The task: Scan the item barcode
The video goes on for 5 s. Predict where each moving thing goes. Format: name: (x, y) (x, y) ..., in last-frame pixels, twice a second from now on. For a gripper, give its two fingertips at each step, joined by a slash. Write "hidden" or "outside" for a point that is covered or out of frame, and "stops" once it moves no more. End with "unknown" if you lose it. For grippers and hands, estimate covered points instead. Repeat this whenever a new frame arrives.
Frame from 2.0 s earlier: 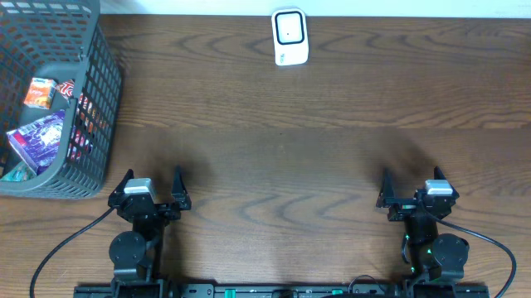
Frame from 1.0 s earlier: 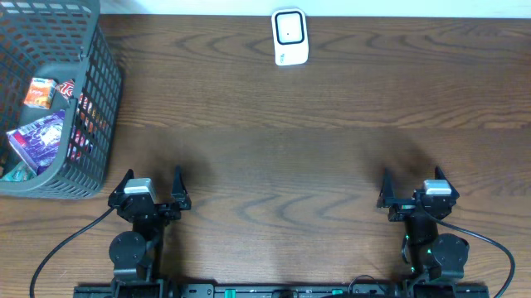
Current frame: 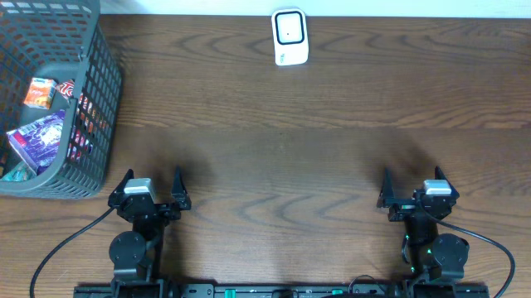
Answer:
purple and red packet: (48, 139) (48, 139) (48, 139) (48, 139) (48, 139) (48, 139) (48, 139) (52, 141) (56, 135) stops
robot's left gripper: (134, 171)/(177, 168) (134, 171)/(177, 168) (163, 156)/(200, 173) (64, 75)/(127, 74) outside/(42, 33) outside/(33, 111) (15, 155)/(49, 126) (53, 160)/(56, 156) (26, 94)/(26, 93) outside (4, 146)/(31, 109)

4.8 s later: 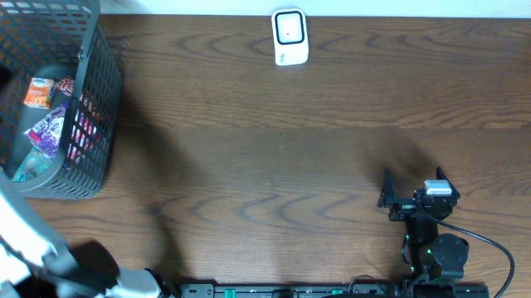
purple and red packet: (60, 133) (60, 135) (62, 136) (28, 78) (100, 34) (216, 49) (265, 89) (295, 113) stops
robot's left gripper: outside/(10, 80) (27, 157)/(53, 125) (60, 142)/(61, 140) (9, 95)/(10, 93) outside (231, 58)/(234, 57) (272, 103)/(294, 98) (176, 12)/outside outside/(9, 12) (44, 90)/(68, 66) (72, 101)/(95, 84)

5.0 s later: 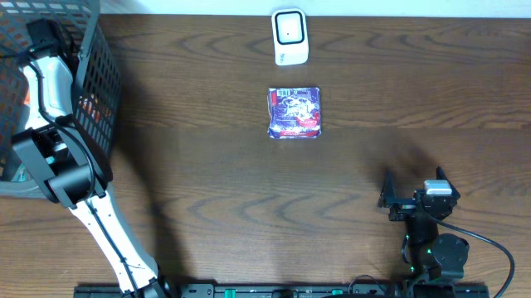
red-brown candy bar: (82, 99) (80, 103) (18, 58) (194, 56) (224, 91) (247, 118) stops
robot's left gripper: (72, 101)/(95, 84) (78, 98)/(79, 97) outside (195, 53)/(197, 53) (241, 96)/(242, 95) (214, 62)/(244, 56) (7, 69)/(44, 49) (11, 146)/(43, 131) (17, 155)/(50, 145) (30, 167)/(47, 161) (24, 125)/(28, 123)

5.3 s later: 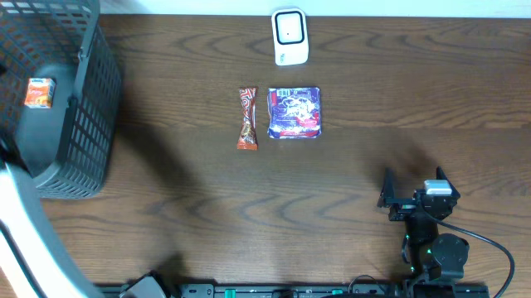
teal wrapper packet: hidden (206, 76) (207, 85) (211, 100) (212, 104) stops
small orange tissue pack: (40, 93) (40, 93) (40, 93) (40, 93) (40, 93) (40, 93) hidden hidden hidden hidden (157, 76)
robot's left gripper: outside (160, 33)/(164, 33) (203, 85)/(206, 83) (200, 87)/(233, 70) outside outside/(31, 40) (22, 82)/(55, 72) (30, 97)/(57, 89) (41, 94)/(44, 93) outside (165, 86)/(168, 84)

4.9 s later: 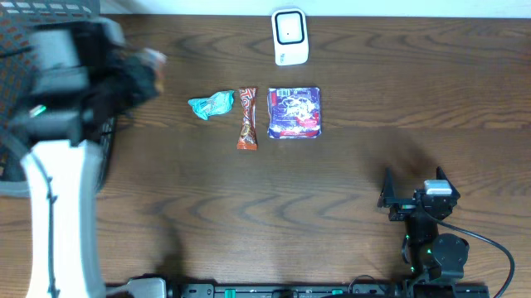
purple and red packet: (295, 113) (295, 113) (295, 113) (295, 113) (295, 113) (295, 113) (294, 113) (297, 109) (331, 95) (350, 104) (327, 108)
small orange tissue pack: (149, 70) (205, 117) (220, 140) stops
robot's left gripper: (151, 79)/(155, 77) (206, 116)/(209, 115) (190, 116)/(223, 105) (135, 88)/(177, 67) stops
robot's right gripper: (388, 169)/(435, 168) (388, 169)/(435, 168) (388, 169)/(435, 168) (379, 167)/(423, 160) (380, 142)/(423, 131) (347, 92)/(377, 92) (312, 105)/(326, 109) (309, 117)/(309, 117) (363, 78)/(363, 78) (358, 106)/(365, 105) (298, 74)/(341, 66)

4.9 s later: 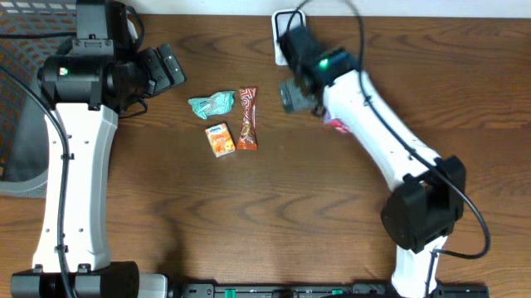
purple and red packet: (330, 108) (314, 108) (309, 70) (304, 32) (290, 18) (374, 37) (478, 82) (508, 109) stops
robot's right gripper: (292, 91)/(333, 80) (344, 85)/(375, 88) (320, 111)/(334, 116) (314, 60)/(315, 60) (288, 21)/(289, 22) (377, 36)/(379, 37) (512, 79)/(515, 88) (477, 39)/(485, 65) (309, 61)/(329, 66) (243, 98)/(268, 96) (255, 110)/(255, 110)

